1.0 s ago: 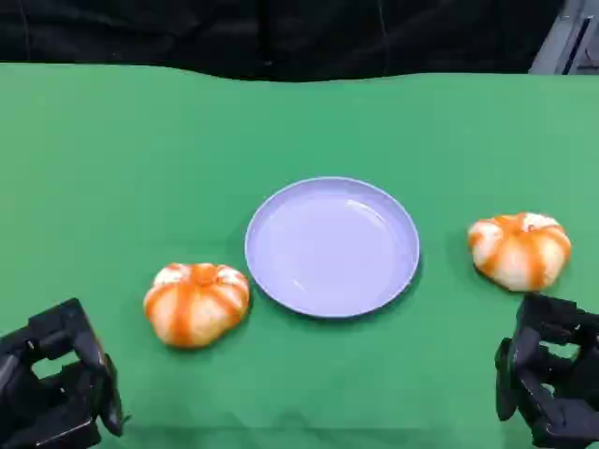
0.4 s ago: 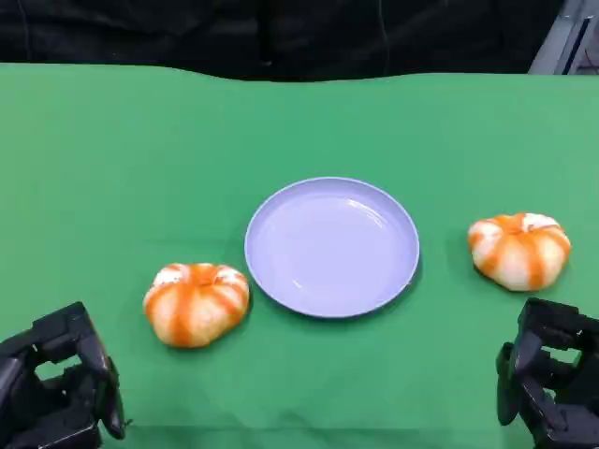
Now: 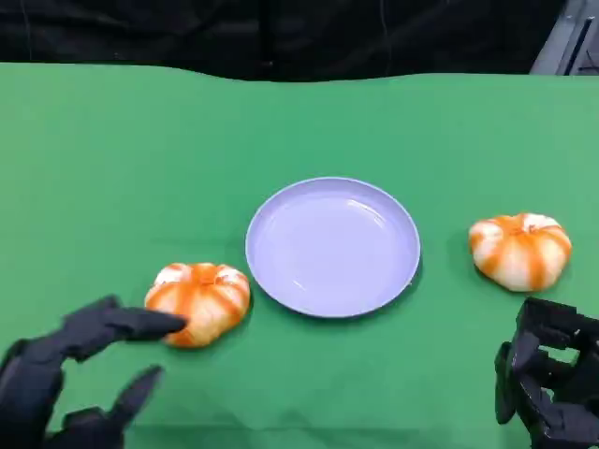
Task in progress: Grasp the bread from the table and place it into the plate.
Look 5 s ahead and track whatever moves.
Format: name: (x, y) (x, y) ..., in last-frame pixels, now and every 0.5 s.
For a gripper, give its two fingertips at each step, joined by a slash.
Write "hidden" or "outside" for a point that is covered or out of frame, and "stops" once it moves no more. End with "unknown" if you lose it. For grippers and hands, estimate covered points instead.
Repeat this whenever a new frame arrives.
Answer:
orange-striped bread roll: (197, 305) (197, 305) (197, 305) (198, 305) (199, 304) (198, 302) (197, 298) (195, 293) (207, 258) (241, 224) (298, 226)
left gripper: (158, 369)/(184, 324) (235, 358)/(265, 237) (227, 361)/(237, 257) (224, 359)/(223, 260) (220, 357)/(209, 263) (216, 350)/(204, 265) (212, 339)/(205, 266) (208, 328)/(205, 268) (220, 291)/(217, 236) (251, 260)/(252, 205) (294, 263)/(312, 211)
right gripper: (504, 421)/(516, 370) (508, 418)/(520, 369) (506, 423)/(518, 372) (506, 424)/(518, 373) (506, 425)/(518, 374) (505, 426)/(518, 375) (505, 428)/(518, 375) (505, 429)/(518, 376) (506, 429)/(518, 377) (505, 431)/(518, 378) (503, 436)/(516, 381)

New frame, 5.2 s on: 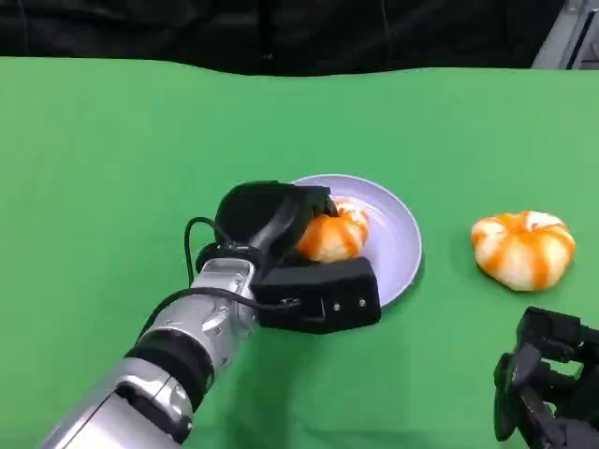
orange-striped bread roll: (320, 227) (326, 209) (326, 210) (324, 222) (324, 248) (323, 272) (320, 283) stops
left gripper: (312, 264)/(336, 213) (306, 261)/(331, 196) (304, 260)/(332, 196) (316, 262)/(341, 215) (334, 256)/(350, 222) (330, 275)/(337, 247) (238, 398)/(235, 343) (198, 447)/(172, 434) (179, 447)/(154, 436) (175, 447)/(149, 430) (173, 447)/(146, 427)
right gripper: (502, 438)/(515, 383) (501, 439)/(514, 384) (496, 439)/(510, 384) (494, 439)/(508, 383) (493, 438)/(507, 383) (492, 437)/(506, 382) (492, 433)/(505, 378) (505, 423)/(518, 371) (504, 425)/(517, 372) stops

